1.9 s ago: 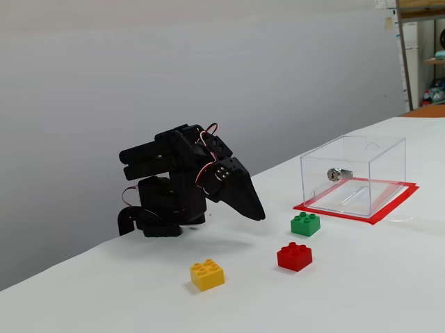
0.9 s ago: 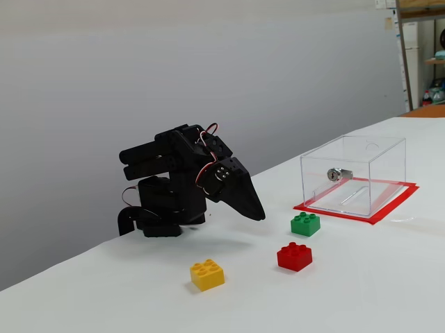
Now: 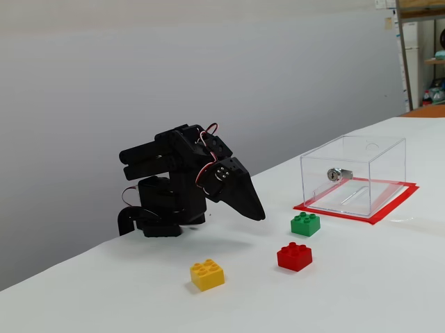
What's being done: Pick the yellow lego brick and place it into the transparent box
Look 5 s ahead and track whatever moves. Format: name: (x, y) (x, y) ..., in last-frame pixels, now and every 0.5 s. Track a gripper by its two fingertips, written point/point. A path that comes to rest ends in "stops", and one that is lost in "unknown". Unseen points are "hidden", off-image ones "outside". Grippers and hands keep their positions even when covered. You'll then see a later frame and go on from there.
gripper: (258, 230)/(258, 230) (258, 230)/(258, 230) (258, 230)/(257, 230) (259, 217)/(258, 218) (263, 175)/(263, 175) (234, 153)/(233, 153) (215, 161)/(214, 161) (201, 188)/(196, 188) (202, 192)/(176, 195) (204, 216)/(167, 223) (207, 236)/(168, 246)

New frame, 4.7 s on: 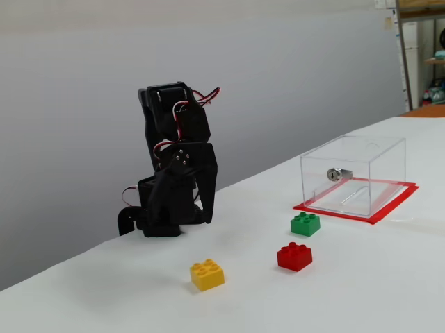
yellow lego brick: (207, 275) (207, 275) (207, 275) (207, 275) (207, 275) (207, 275) (209, 274) (214, 272) (217, 269) (234, 248) (287, 174)
gripper: (206, 224)/(167, 232) (209, 243)/(170, 253) (217, 257)/(179, 269) (218, 265)/(181, 279) (219, 268)/(183, 283) (218, 269)/(183, 283) (219, 270)/(203, 276) (219, 270)/(204, 276) (219, 270)/(204, 276) (235, 252)/(222, 257) (291, 179)/(285, 181)

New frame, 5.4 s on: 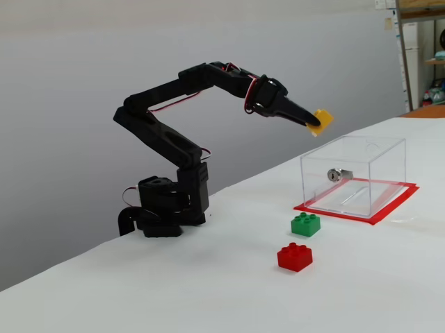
yellow lego brick: (319, 122) (335, 112) (350, 101) (352, 100) (357, 139) (365, 198) stops
gripper: (317, 127)/(318, 126) (336, 109)/(343, 107) (347, 102)/(355, 99) (346, 103)/(354, 101) (346, 103)/(357, 100) (347, 103)/(364, 98) (346, 116)/(361, 113) (331, 113)/(333, 112) (297, 128)/(297, 128) (280, 162)/(280, 162) (269, 189)/(269, 189)

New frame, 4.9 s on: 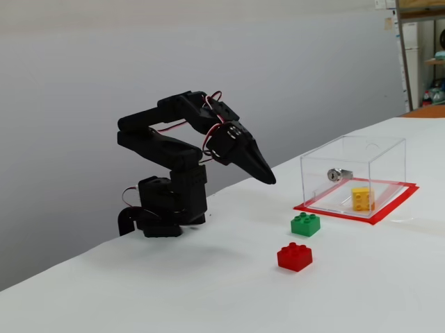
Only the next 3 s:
gripper: (272, 182)/(272, 183) (262, 201)/(262, 201) (258, 215)/(258, 215) (257, 232)/(257, 232) (262, 229)/(262, 229) stops

